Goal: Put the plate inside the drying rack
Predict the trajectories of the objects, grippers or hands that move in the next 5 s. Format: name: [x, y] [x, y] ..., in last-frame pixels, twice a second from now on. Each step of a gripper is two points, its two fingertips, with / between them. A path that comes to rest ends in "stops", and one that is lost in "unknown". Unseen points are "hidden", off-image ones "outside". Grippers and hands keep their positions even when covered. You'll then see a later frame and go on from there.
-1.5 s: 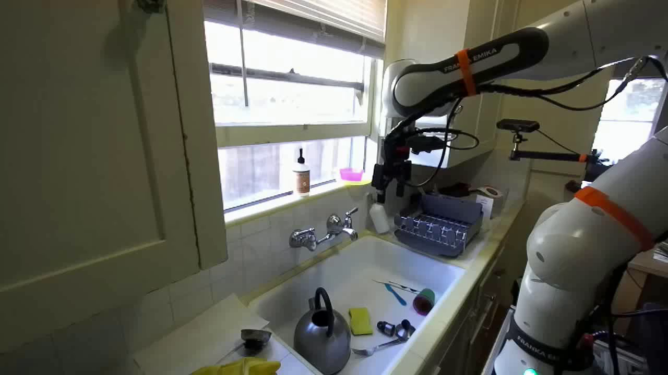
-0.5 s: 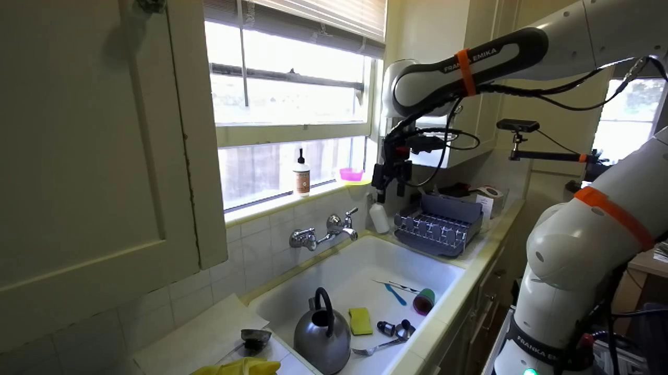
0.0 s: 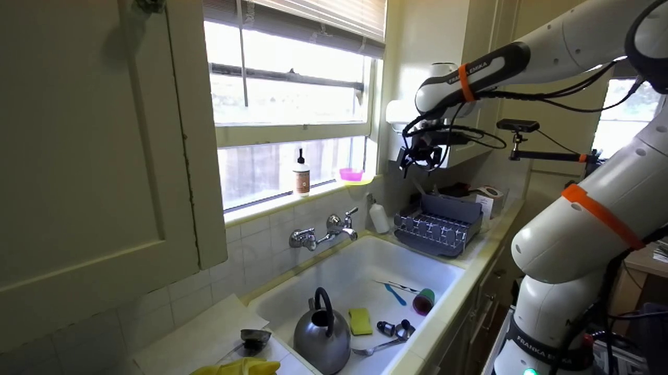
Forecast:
gripper: [426, 176]/[404, 178] [428, 169]/[406, 169] [429, 167]/[407, 167] [431, 166]/[410, 168] [418, 168]/[398, 167] [403, 173]/[384, 169] [394, 175]/[375, 170] [385, 178]/[368, 173] [380, 182]/[364, 177] [373, 183]/[366, 181] [369, 178]/[367, 178]

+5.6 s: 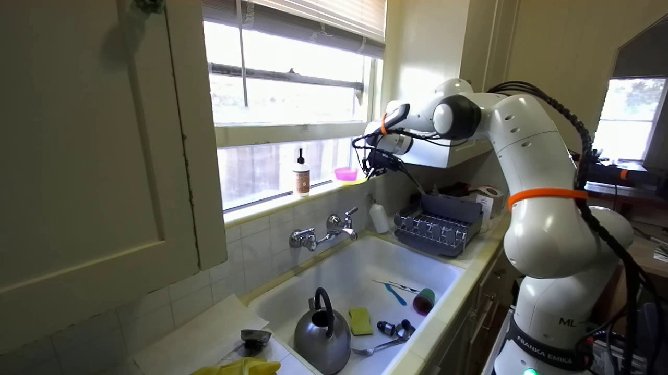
yellow-green plate: [350, 179] [350, 180] [350, 180] [351, 178] [353, 176] [361, 176] [376, 180] [394, 185] [410, 193] [426, 202] [433, 208]
pink plastic bowl: [345, 173] [345, 174] [346, 173] [346, 172] [349, 170] [357, 170] [372, 174] [390, 180] [406, 188] [422, 196] [430, 203]
gripper: [368, 179]/[367, 179] [367, 179]/[366, 179] [368, 180]/[367, 180] [368, 178]/[367, 178] [370, 177]/[369, 176] [379, 177]/[378, 176] [394, 182]/[393, 181] [414, 188]/[413, 187] [430, 197]/[429, 196] [445, 206]/[444, 205] [453, 213]/[452, 212]

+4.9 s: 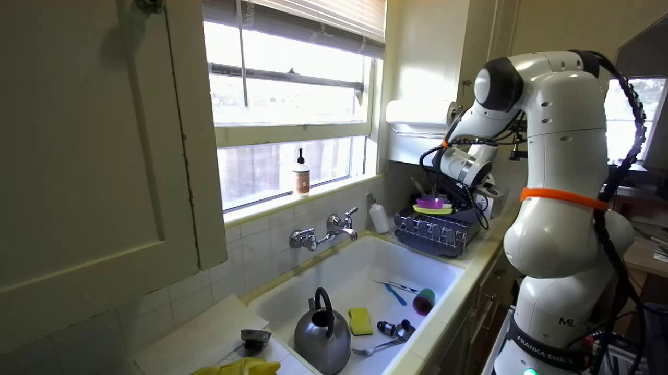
yellow-green plate: [433, 208] [434, 208] [437, 214] [434, 212] [426, 214] [423, 216] stops
pink plastic bowl: [430, 203] [430, 203] [434, 208] [432, 206] [423, 208] [420, 211] [419, 213] [418, 215] [414, 218] stops
gripper: [453, 213]/[451, 212] [453, 213]/[452, 212] [456, 218]/[455, 217] [452, 216]/[451, 215] [442, 220]/[441, 219] [439, 223]/[438, 222] [437, 224]/[436, 223] [438, 227]/[431, 219] [443, 227]/[430, 214] [452, 221]/[437, 208] [458, 213]/[439, 203]

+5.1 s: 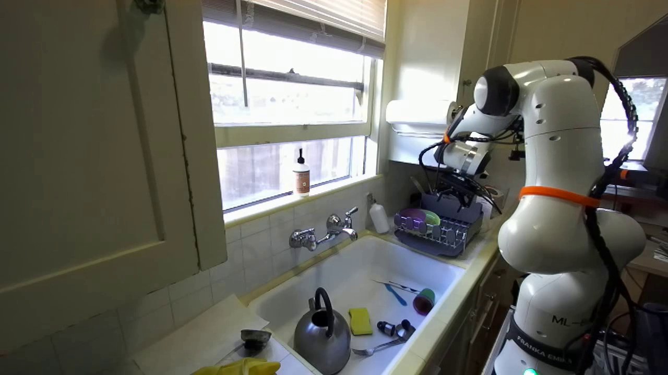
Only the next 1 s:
gripper: [458, 211]/[439, 202] [454, 202]/[434, 195] [448, 197]/[429, 193]

